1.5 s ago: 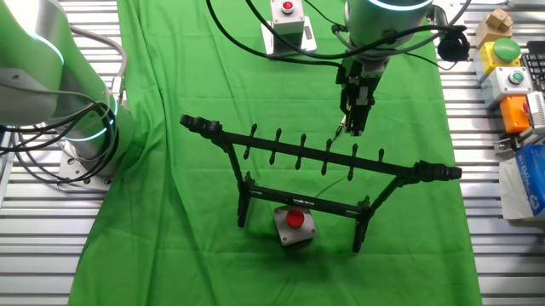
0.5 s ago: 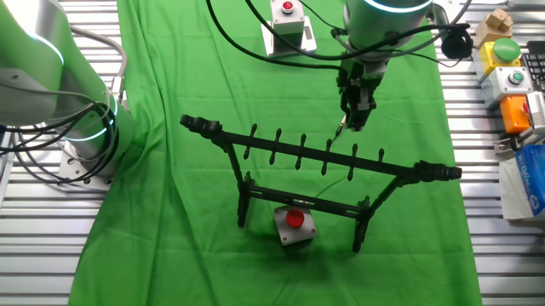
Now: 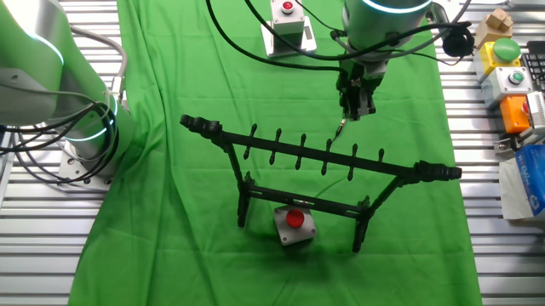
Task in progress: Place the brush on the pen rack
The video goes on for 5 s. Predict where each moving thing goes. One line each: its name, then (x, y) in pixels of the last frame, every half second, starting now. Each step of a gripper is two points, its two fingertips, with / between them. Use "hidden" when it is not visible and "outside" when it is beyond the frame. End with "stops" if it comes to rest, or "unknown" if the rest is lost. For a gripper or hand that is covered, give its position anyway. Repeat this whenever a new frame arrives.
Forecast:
gripper: (345, 105)/(347, 115) (347, 110)/(347, 110) (346, 110)/(346, 110) (345, 110)/(345, 110) (345, 110)/(345, 110) (345, 110)/(345, 110) (345, 111)/(345, 111) (344, 110)/(344, 110) (357, 93)/(357, 93) (356, 75)/(360, 78) (350, 70)/(364, 80)

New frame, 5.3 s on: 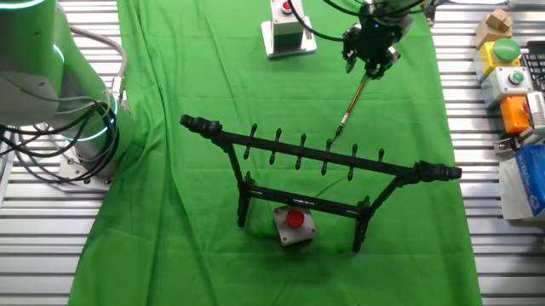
gripper: (350, 71)/(363, 80) (353, 73)/(360, 78) (353, 74)/(360, 78) (358, 74)/(365, 78) (359, 77)/(366, 82) (356, 82)/(363, 86) stops

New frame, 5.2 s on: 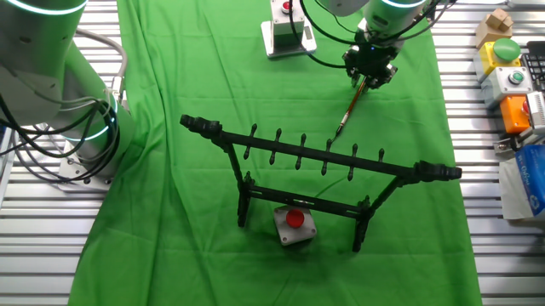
calligraphy brush with hanging loop: (350, 108) (347, 105) (347, 105) (346, 98) (348, 94) (357, 92) (358, 90) (360, 89) (361, 88) (361, 90) (357, 93)
gripper: (356, 84)/(363, 88) (358, 86)/(360, 87) (358, 86)/(360, 87) (356, 81)/(358, 82) (360, 79)/(362, 80) (363, 79)/(366, 80) stops

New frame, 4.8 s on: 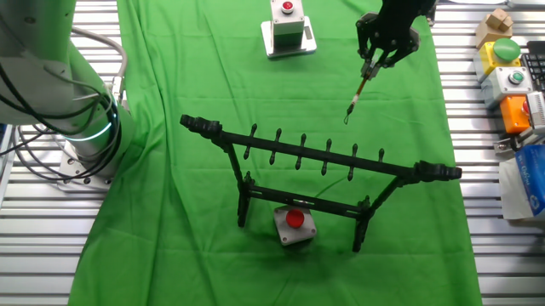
calligraphy brush with hanging loop: (360, 90) (353, 97) (347, 103) (340, 110) (333, 108) (354, 103) (369, 98) (373, 97) (374, 97) (375, 98) (374, 102)
gripper: (366, 75)/(368, 76) (365, 76)/(367, 77) (358, 84)/(360, 85) (341, 97)/(344, 99) (342, 95)/(345, 96) (362, 86)/(364, 87) (370, 82)/(373, 83) (373, 80)/(376, 81) (371, 81)/(374, 82) (372, 80)/(375, 81) (370, 88)/(373, 89)

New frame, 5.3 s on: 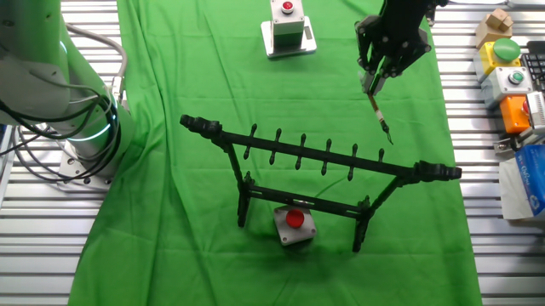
calligraphy brush with hanging loop: (374, 104) (370, 108) (363, 113) (361, 114) (363, 114) (365, 115) stops
gripper: (369, 90)/(372, 91) (363, 96)/(366, 96) (358, 98)/(361, 99) (355, 101)/(358, 102) (356, 102)/(359, 103) (361, 100)/(364, 100) (360, 101)/(363, 101) (360, 102)/(363, 103) (359, 104)/(362, 104) (359, 104)/(362, 105) (364, 100)/(367, 101)

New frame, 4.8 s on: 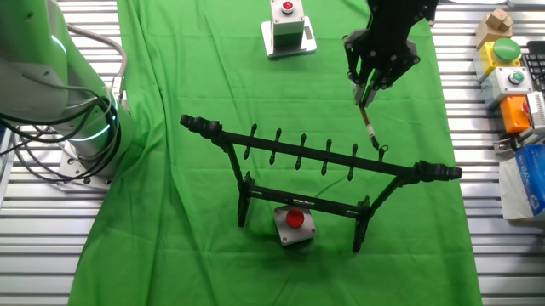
calligraphy brush with hanging loop: (365, 117) (369, 116) (371, 116) (373, 115) (378, 109) (378, 103) (377, 98) (375, 97) (371, 97) (366, 102) (364, 110)
gripper: (362, 101)/(365, 102) (363, 101)/(366, 101) (363, 101)/(366, 101) (370, 97)/(373, 97) (376, 86)/(379, 87) (372, 83)/(375, 83) (373, 81)/(376, 82) (372, 82)/(375, 83) (371, 83)/(374, 84) (362, 96)/(365, 97) (364, 97)/(367, 97)

